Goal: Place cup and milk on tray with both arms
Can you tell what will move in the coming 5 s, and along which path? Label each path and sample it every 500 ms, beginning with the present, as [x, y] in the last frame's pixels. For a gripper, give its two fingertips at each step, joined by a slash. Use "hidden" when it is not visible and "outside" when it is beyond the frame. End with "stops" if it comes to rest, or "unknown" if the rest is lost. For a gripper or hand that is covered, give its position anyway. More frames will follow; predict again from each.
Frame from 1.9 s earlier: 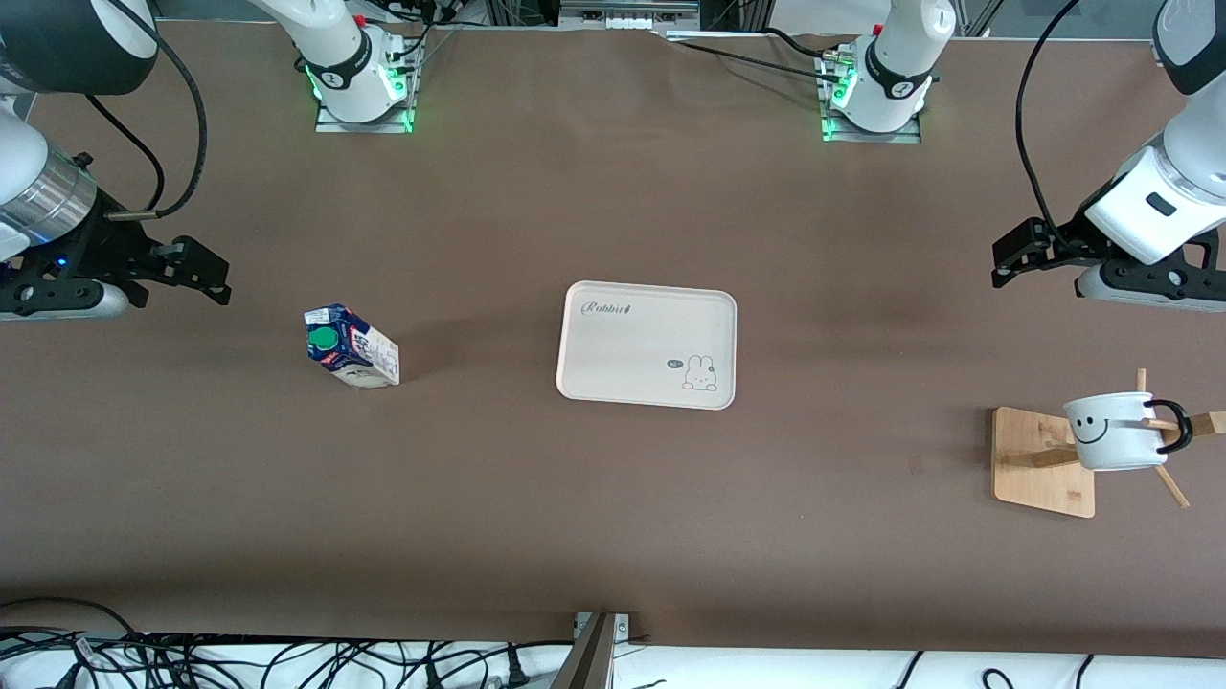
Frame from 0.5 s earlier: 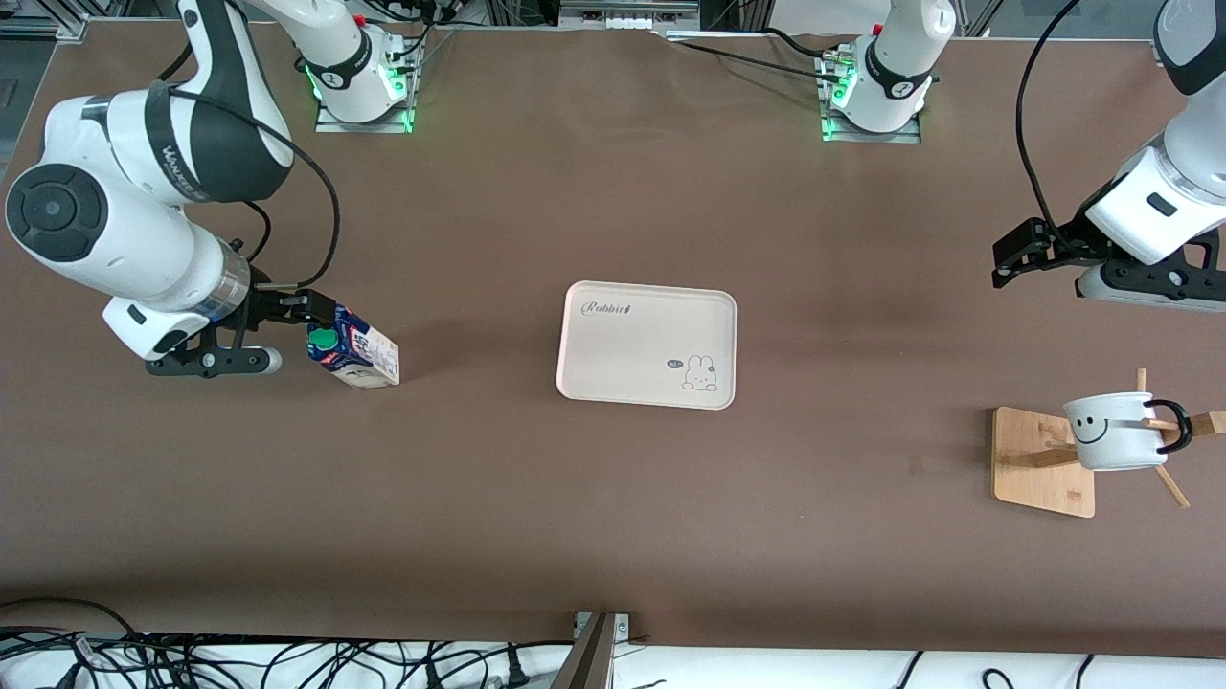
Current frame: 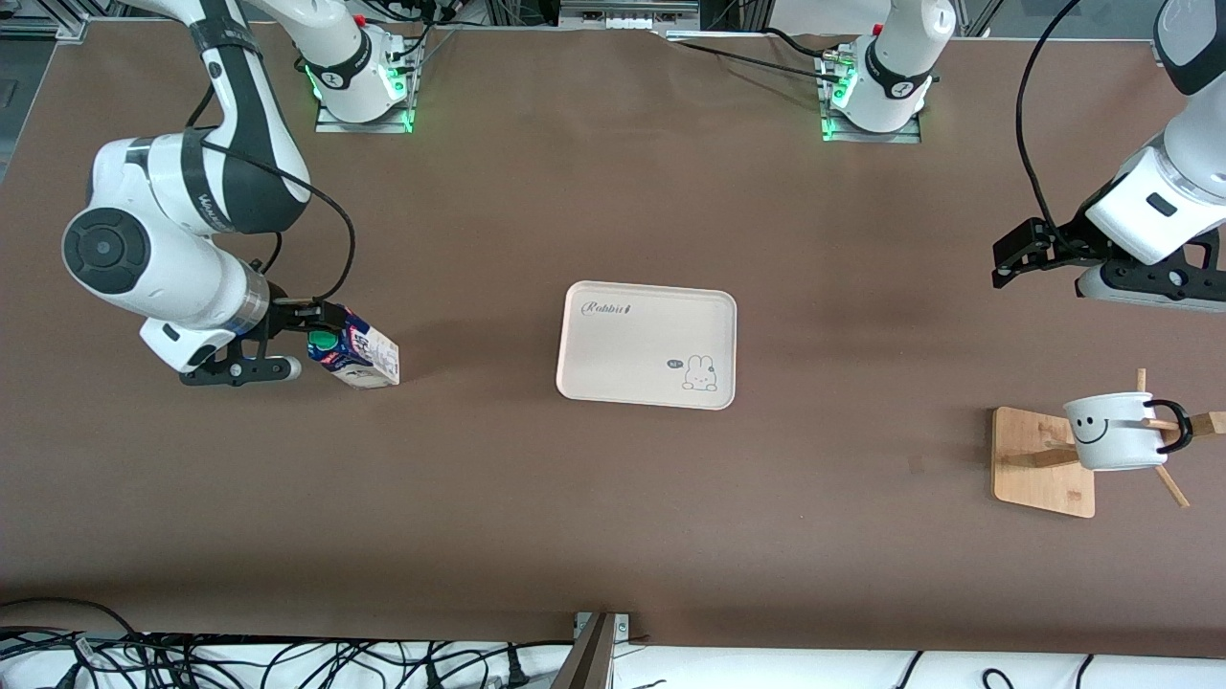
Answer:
blue and white milk carton: [352, 346] [352, 346] [353, 347] [367, 354] [426, 354] [554, 344] [592, 336] stops
robot's left gripper: [996, 282]/[1072, 291] [996, 282]/[1072, 291] [996, 282]/[1072, 291] [996, 282]/[1072, 291] [996, 282]/[1072, 291] [996, 282]/[1072, 291] [996, 282]/[1072, 291] [996, 282]/[1072, 291] [1005, 288]/[1079, 295] [992, 309]/[1063, 316] [1006, 340]/[1079, 332]
robot's right gripper: [274, 331]/[335, 328] [293, 335]/[350, 332] [308, 338]/[344, 336] [314, 340]/[345, 339] [371, 337]/[403, 337] [524, 320]/[556, 322] [573, 316]/[604, 317] [565, 317]/[609, 320] [518, 316]/[581, 323] [327, 304]/[397, 308] [205, 252]/[276, 253]

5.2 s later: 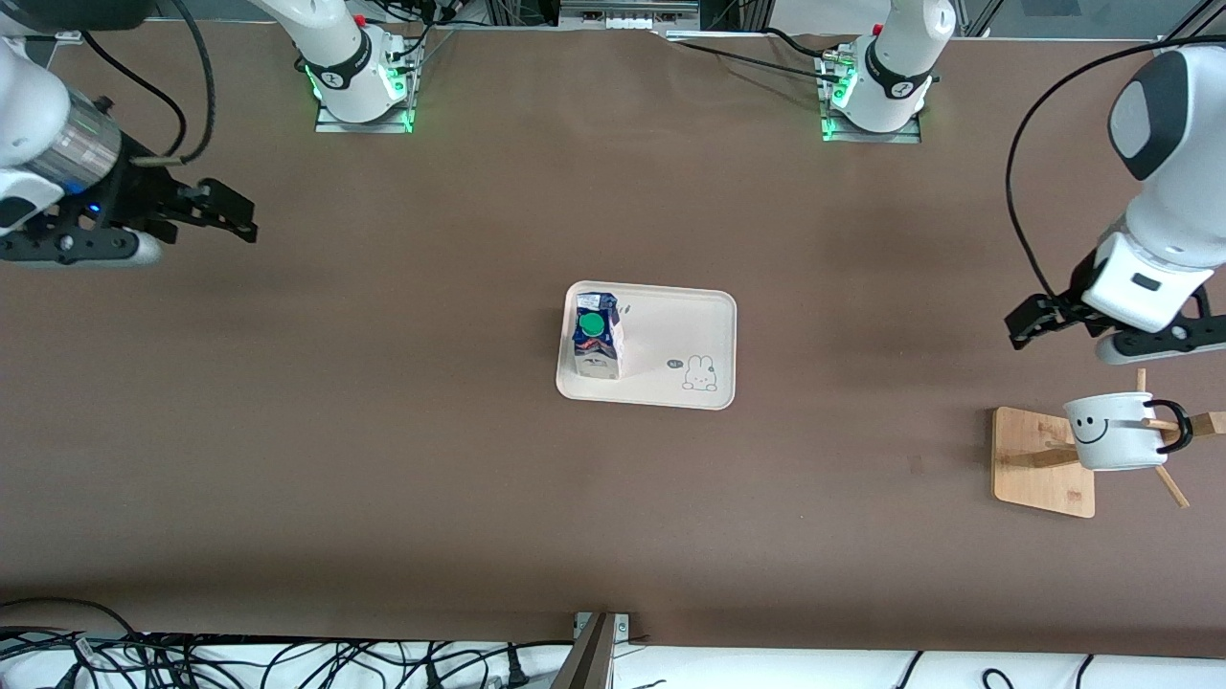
white smiley mug: [1121, 431] [1121, 431] [1122, 432] [1126, 440] [1119, 438] [1081, 418] [1002, 345] [867, 302] hidden hidden hidden
robot's left gripper: [1015, 344]/[1085, 333] [1046, 366]/[1105, 352] [1048, 409]/[1095, 392] [1074, 425]/[1088, 419] [1069, 422]/[1073, 420] [1029, 394]/[1036, 393] [979, 306]/[986, 307] [852, 253]/[858, 255] [721, 288]/[728, 288] [681, 316]/[687, 315] [665, 314]/[679, 312]
robot's right gripper: [177, 237]/[250, 235] [151, 246]/[227, 243] [117, 246]/[201, 247] [142, 247]/[225, 245] [139, 249]/[223, 247] [137, 265]/[221, 263] [172, 257]/[252, 252] [197, 255]/[276, 247] [205, 254]/[282, 245] [206, 251]/[281, 243] [174, 251]/[248, 247]

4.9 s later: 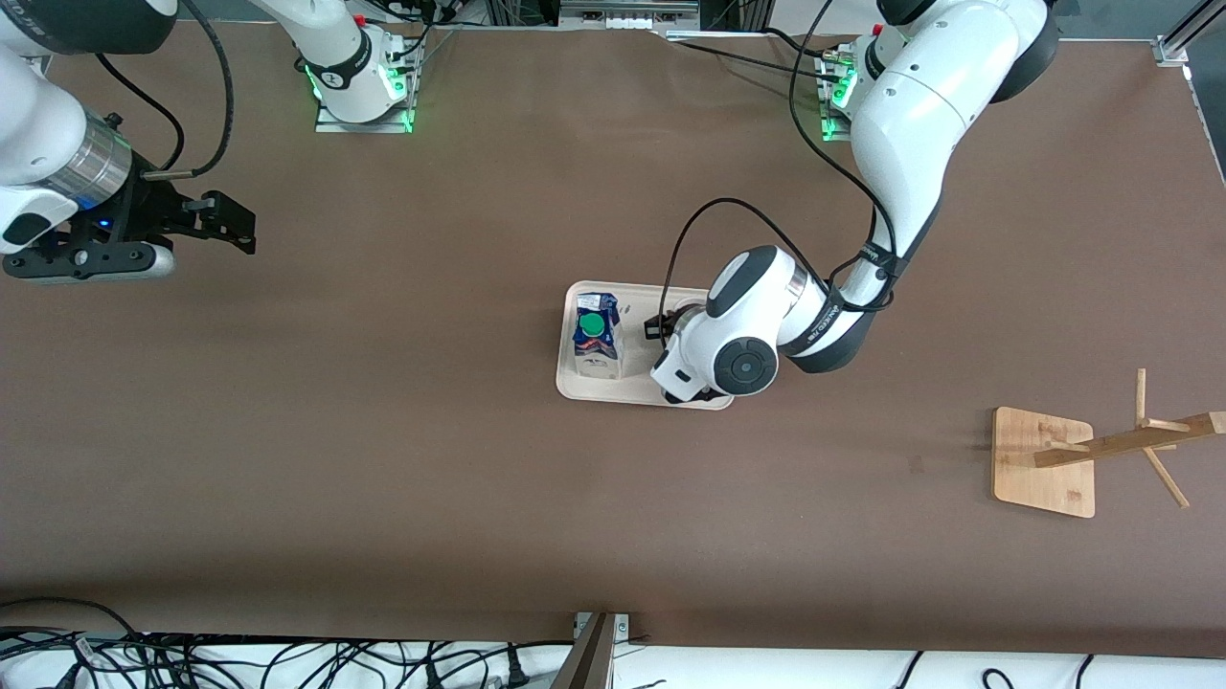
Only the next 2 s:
robot's left gripper: [669, 314]/[676, 313] [660, 318]/[701, 312] [743, 353]/[803, 349] [915, 344]/[990, 350] [1004, 264]/[1081, 266]
robot's right gripper: [174, 251]/[250, 247] [173, 251]/[247, 247] [160, 268]/[235, 265] [151, 273]/[227, 270] [148, 275]/[224, 272]

